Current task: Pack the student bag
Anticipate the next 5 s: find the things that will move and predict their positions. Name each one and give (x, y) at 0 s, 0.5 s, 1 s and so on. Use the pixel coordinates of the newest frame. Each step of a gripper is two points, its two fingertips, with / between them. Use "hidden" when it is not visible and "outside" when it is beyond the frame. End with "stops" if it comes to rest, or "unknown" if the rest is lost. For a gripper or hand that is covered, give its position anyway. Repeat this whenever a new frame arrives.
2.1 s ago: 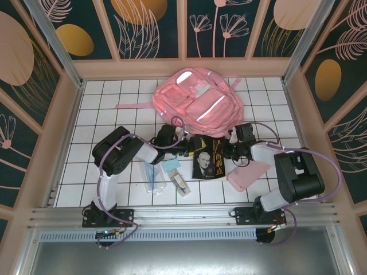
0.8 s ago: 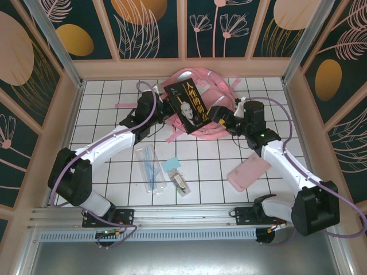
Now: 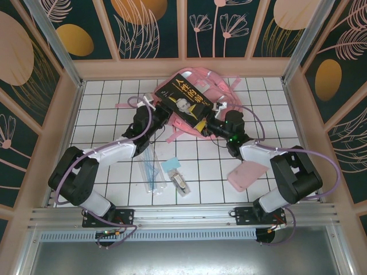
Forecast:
black book: (184, 101) (181, 103) (179, 102) (214, 92) (268, 89) (263, 97) (264, 102) (259, 106) (230, 109) (212, 109) hidden
robot's left gripper: (174, 102)/(174, 101) (170, 106)/(170, 104) (168, 106)/(168, 105) (176, 106)/(186, 98) (204, 112)/(218, 118) (203, 115)/(214, 122) (207, 118)/(207, 118) (201, 95)/(201, 95) (207, 93)/(207, 93) (206, 94)/(206, 94) (205, 91)/(206, 91)
robot's right gripper: (190, 109)/(193, 120) (186, 108)/(188, 119) (188, 110)/(189, 113) (218, 102)/(219, 103) (266, 97)/(267, 98) (263, 105)/(265, 107) (263, 111)/(265, 113) (261, 116)/(263, 118) (230, 121)/(231, 123) (206, 106)/(206, 107) (215, 99)/(223, 111)

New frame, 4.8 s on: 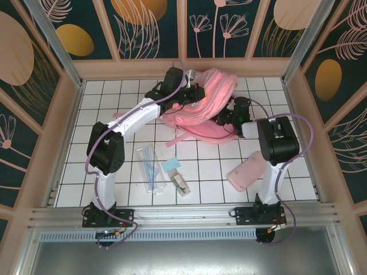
pink backpack: (201, 106) (206, 105) (206, 106) (206, 105) (205, 105) (206, 105) (206, 106) (205, 105) (204, 103) (206, 101) (207, 100)
robot's left gripper: (205, 94)/(205, 93) (207, 89)/(208, 88) (209, 92)/(210, 92) (210, 93)/(210, 92) (209, 92)/(209, 91) (208, 88)/(217, 82) (180, 116)/(193, 108) (177, 132)/(183, 123) (182, 122)/(183, 122) (184, 110)/(184, 110) (185, 110)/(185, 110)
robot's right gripper: (207, 103)/(210, 112) (234, 101)/(246, 112) (237, 115)/(243, 120) (221, 114)/(223, 115) (212, 109)/(216, 111) (236, 106)/(246, 111) (207, 131)/(216, 134) (208, 129)/(217, 133) (197, 139)/(204, 141) (190, 139)/(198, 139) (187, 125)/(197, 124)

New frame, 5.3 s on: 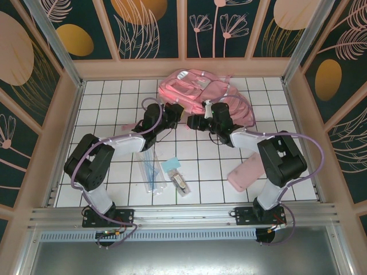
pink backpack: (206, 99) (205, 98) (205, 98) (204, 98) (199, 100) (196, 100) (196, 100) (196, 100) (197, 100) (205, 103) (216, 108)
robot's left gripper: (184, 108)/(184, 108) (184, 108)/(184, 108) (184, 108)/(184, 108) (181, 108)/(182, 108) (171, 104)/(171, 104) (163, 115)/(170, 102) (170, 125)/(174, 114) (180, 119)/(180, 119) (176, 119)/(176, 119) (175, 104)/(178, 99) (164, 123)/(172, 112)
robot's right gripper: (188, 119)/(197, 119) (186, 118)/(191, 117) (191, 118)/(191, 118) (206, 126)/(206, 126) (224, 130)/(224, 130) (194, 137)/(194, 137) (174, 129)/(174, 129) (188, 136)/(189, 136) (219, 131)/(220, 131) (193, 139)/(193, 139) (177, 129)/(177, 129)

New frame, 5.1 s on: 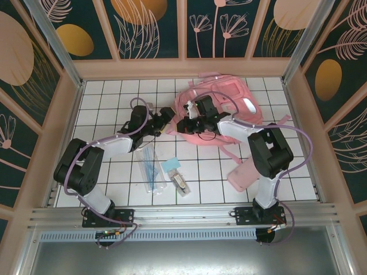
pink backpack: (218, 109) (224, 112) (218, 111) (208, 108) (206, 108) (206, 108) (206, 108) (206, 107) (204, 107) (202, 107) (199, 107)
robot's left gripper: (166, 124)/(174, 113) (185, 123)/(185, 123) (176, 119)/(176, 119) (171, 116)/(171, 116) (156, 108)/(165, 100) (168, 115)/(178, 107) (169, 120)/(178, 113) (168, 119)/(177, 111) (164, 111)/(173, 103) (154, 101)/(167, 97) (181, 115)/(193, 114)
robot's right gripper: (176, 130)/(176, 130) (182, 140)/(183, 140) (206, 150)/(206, 150) (229, 143)/(230, 143) (224, 133)/(241, 137) (222, 121)/(231, 124) (220, 126)/(231, 128) (212, 128)/(223, 128) (196, 123)/(204, 123) (230, 117)/(242, 122) (236, 121)/(243, 126)

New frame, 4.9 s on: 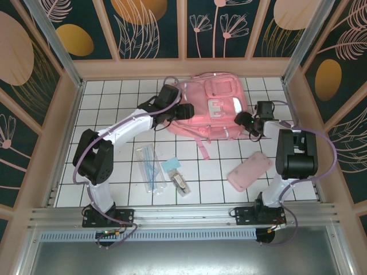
pink backpack: (203, 107) (183, 109) (183, 109) (183, 109) (183, 109) (183, 109) (184, 109) (185, 109) (185, 109) (186, 108) (194, 108)
robot's left gripper: (178, 112)/(190, 111) (187, 124)/(197, 125) (179, 131)/(186, 133) (175, 131)/(180, 132) (175, 133)/(180, 134) (177, 132)/(177, 132) (172, 126)/(173, 126) (173, 127)/(176, 128) (170, 127)/(178, 130) (172, 131)/(173, 131) (172, 130)/(172, 130)
robot's right gripper: (238, 120)/(248, 127) (218, 129)/(219, 130) (218, 130)/(218, 130) (217, 130)/(217, 130) (217, 130)/(217, 130) (218, 131)/(218, 131) (221, 131)/(221, 131) (222, 130)/(222, 130) (222, 130)/(222, 130) (222, 130)/(222, 130) (232, 127)/(232, 127)

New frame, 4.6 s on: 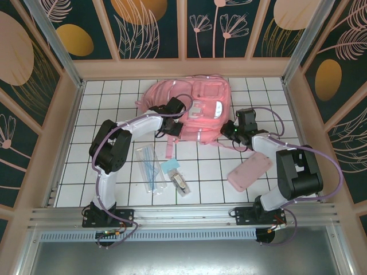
pink backpack: (186, 108) (196, 108) (200, 108) (204, 107) (207, 108) (207, 108) (207, 108) (208, 108) (209, 107) (213, 105) (217, 106)
robot's left gripper: (173, 130)/(173, 131) (170, 129)/(170, 129) (168, 127)/(168, 127) (191, 123)/(191, 123) (192, 128)/(192, 128) (191, 129)/(191, 129) (181, 128)/(181, 128) (167, 120)/(167, 120) (159, 115)/(159, 115) (171, 110)/(180, 114) (185, 119)/(193, 125)
robot's right gripper: (223, 130)/(223, 130) (236, 127)/(236, 127) (241, 120)/(245, 123) (217, 120)/(223, 128) (211, 124)/(215, 134) (210, 125)/(210, 125) (209, 125)/(209, 125) (210, 124)/(210, 124) (212, 125)/(212, 125) (219, 123)/(220, 123) (224, 123)/(225, 124)

